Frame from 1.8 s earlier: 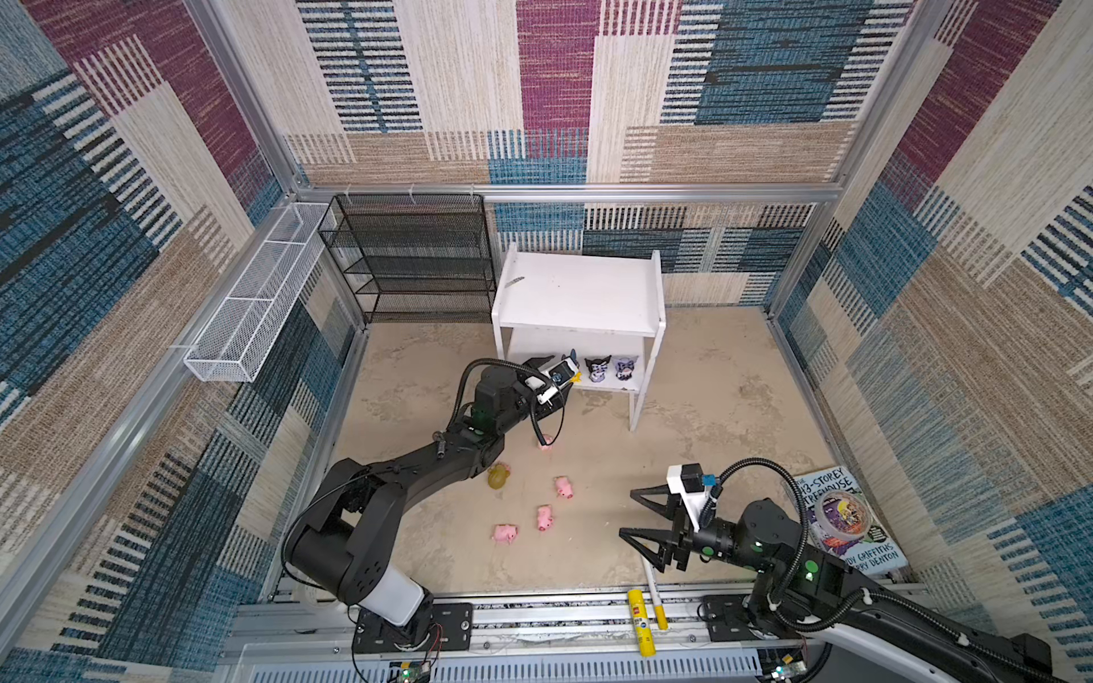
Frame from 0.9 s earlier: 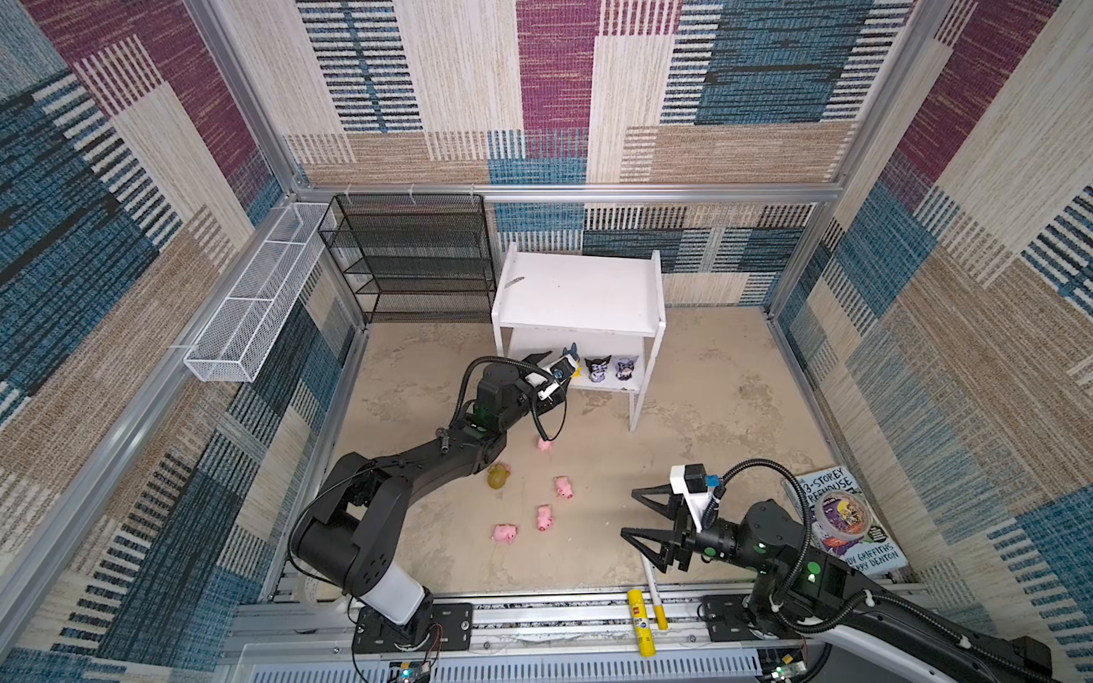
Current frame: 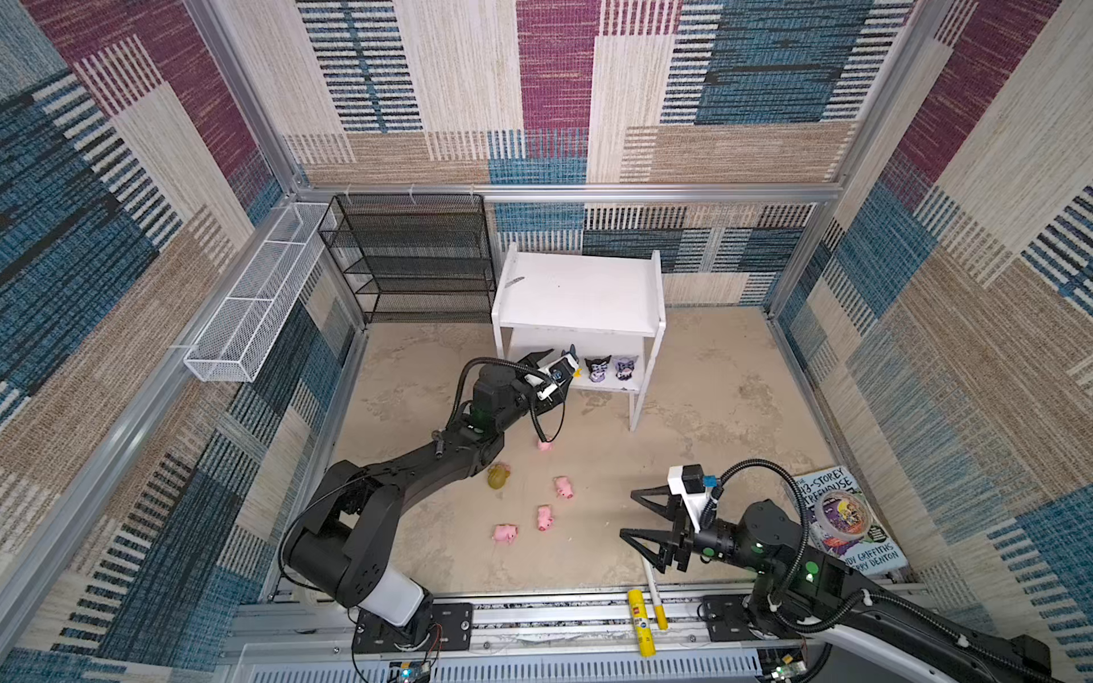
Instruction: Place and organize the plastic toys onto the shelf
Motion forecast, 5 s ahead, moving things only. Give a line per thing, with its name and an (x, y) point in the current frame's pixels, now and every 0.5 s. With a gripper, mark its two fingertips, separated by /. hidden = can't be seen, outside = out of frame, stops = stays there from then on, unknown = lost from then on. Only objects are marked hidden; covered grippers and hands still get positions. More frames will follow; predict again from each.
blonde doll figure in pink: (497, 476) (497, 476) (497, 476) (497, 476) (497, 476) (497, 476) hidden hidden hidden hidden (545, 482)
robot's left gripper: (552, 352)/(570, 377) (558, 352)/(576, 377) (556, 351)/(573, 376) (553, 351)/(570, 375) (546, 353)/(565, 378) (523, 379)/(558, 414) (465, 452)/(509, 460) (475, 473)/(514, 479) (482, 487)/(508, 489) (498, 479)/(512, 481) (526, 479)/(538, 483)
robot's right gripper: (620, 533)/(631, 497) (621, 533)/(631, 497) (621, 533)/(631, 497) (620, 533)/(630, 498) (620, 533)/(629, 497) (613, 533)/(623, 497) (604, 535)/(615, 499) (602, 537)/(612, 500) (597, 536)/(609, 500) (599, 532)/(610, 495) (591, 527)/(603, 489)

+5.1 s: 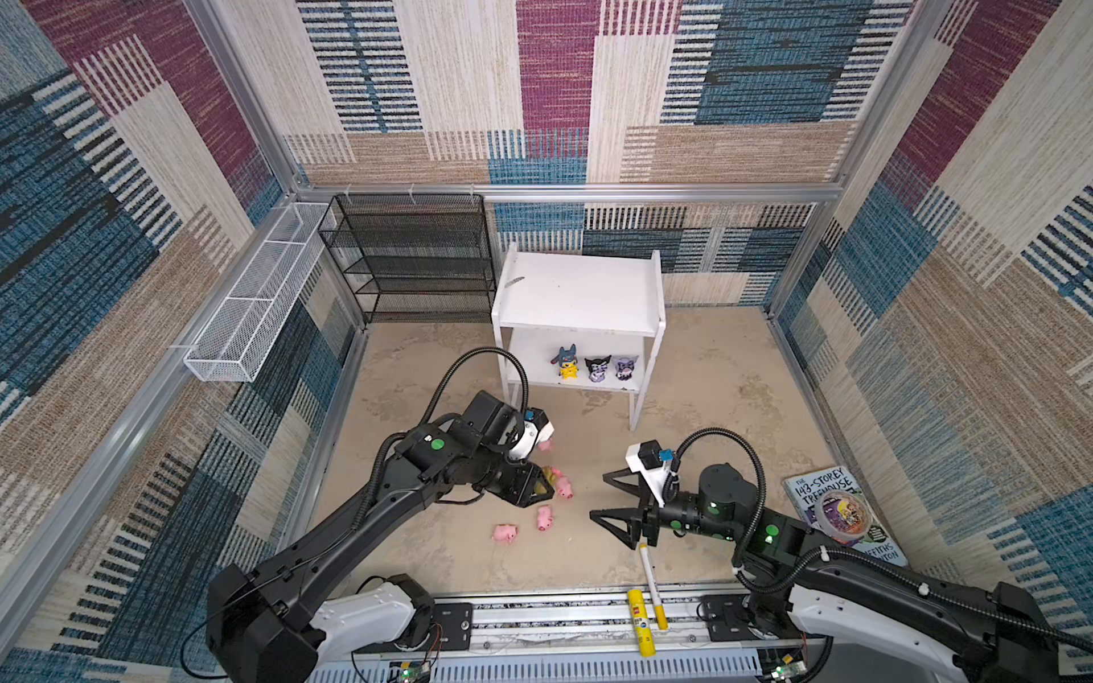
blonde doll figure in pink: (545, 482) (543, 505) (531, 529) (531, 531) (531, 531) (539, 528) (566, 498) (578, 482) (586, 474) stops
robot's left gripper: (540, 489)/(550, 494) (540, 519)/(550, 523) (526, 542)/(536, 546) (525, 543)/(535, 548) (524, 544)/(535, 549) (516, 521)/(540, 534) (518, 482)/(538, 508) (562, 473)/(575, 506) (570, 455)/(585, 485) (582, 451)/(593, 475) (584, 453)/(595, 478)
robot's right gripper: (590, 516)/(603, 481) (579, 544)/(587, 501) (560, 545)/(564, 492) (537, 543)/(536, 512) (536, 536)/(535, 519) (540, 536)/(541, 520) (570, 505)/(572, 494) (578, 496)/(577, 489) (584, 489)/(583, 483) stops

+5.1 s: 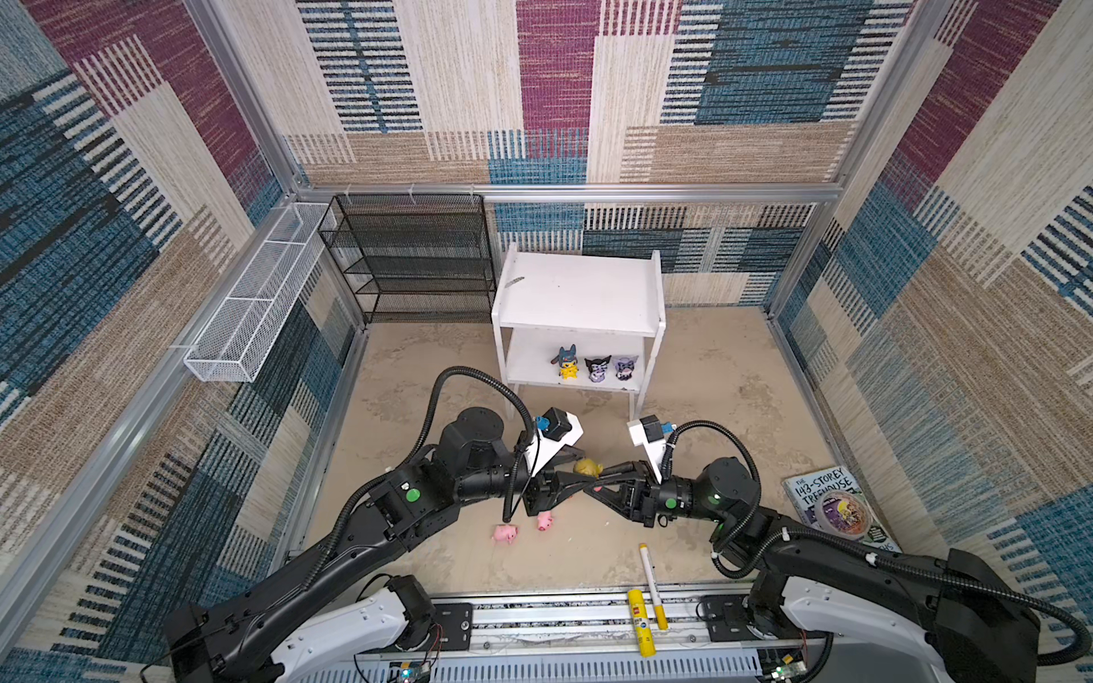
blonde doll figure in pink: (587, 470) (585, 470) (572, 446) (552, 412) (541, 389) (540, 382) (538, 382) (536, 381) hidden hidden hidden
robot's left gripper: (584, 456)/(594, 480) (581, 465)/(587, 481) (570, 444)/(577, 459) (545, 393)/(554, 405) (538, 369)/(545, 381) (537, 366)/(545, 377) (537, 367)/(545, 379) (534, 364)/(542, 377) (532, 361)/(541, 374) stops
robot's right gripper: (584, 487)/(583, 480) (583, 488)/(583, 481) (584, 492)/(585, 480) (592, 500)/(599, 477) (603, 504)/(613, 480) stops

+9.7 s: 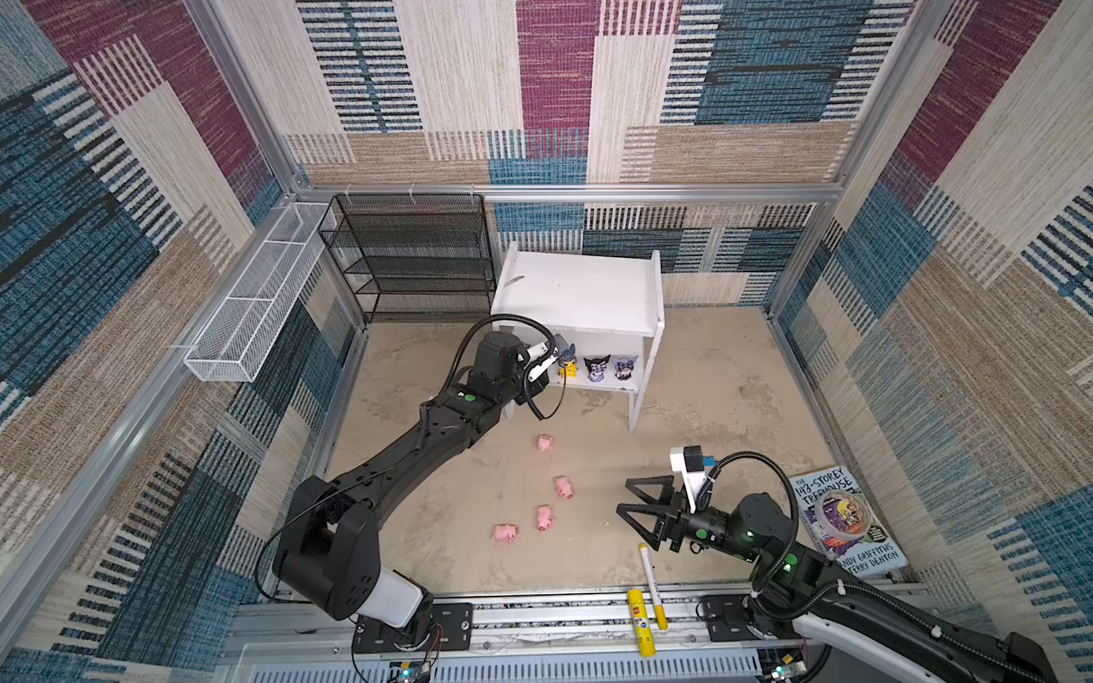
pink toy pig: (564, 487) (564, 487) (564, 487) (562, 484) (560, 480) (557, 476) (562, 489) (569, 507) (590, 526) (606, 534) (603, 514)
robot's left gripper: (529, 348)/(544, 369) (527, 360)/(545, 383) (485, 418)/(529, 442) (463, 470)/(510, 479) (466, 475)/(512, 484) (470, 471)/(516, 481) (477, 470)/(522, 481) (519, 471)/(556, 491) (546, 484)/(564, 531) (553, 480)/(563, 536) (559, 484)/(565, 539)
robot's right gripper: (618, 509)/(625, 485) (614, 508)/(624, 485) (592, 504)/(612, 479) (561, 512)/(579, 496) (555, 502)/(569, 494) (552, 488)/(566, 481) (556, 486)/(563, 482) (573, 520)/(576, 515) (600, 537)/(601, 534) (619, 552)/(620, 552) (608, 518)/(610, 520)

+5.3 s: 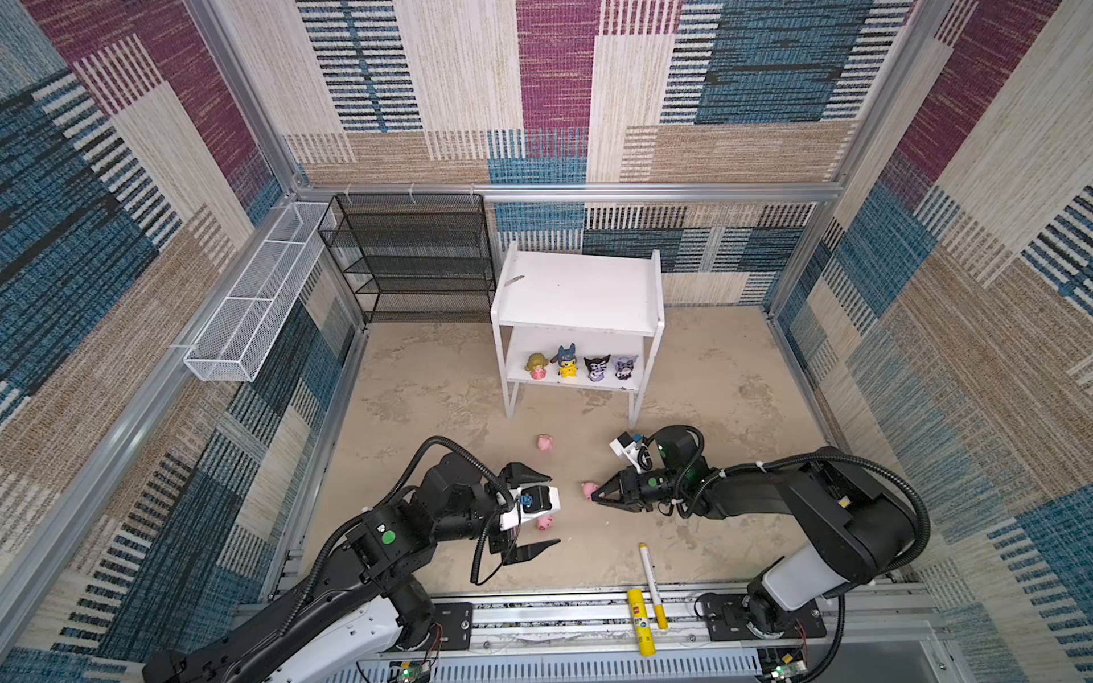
robot's right gripper: (593, 498)/(596, 500) (601, 510)/(608, 515) (606, 499)/(626, 504) (604, 495)/(631, 486) (596, 499)/(603, 496) (592, 505)/(597, 502) (597, 496)/(603, 493) (609, 497)/(624, 489) (603, 511)/(624, 498) (598, 504)/(615, 494) (597, 487)/(606, 481)

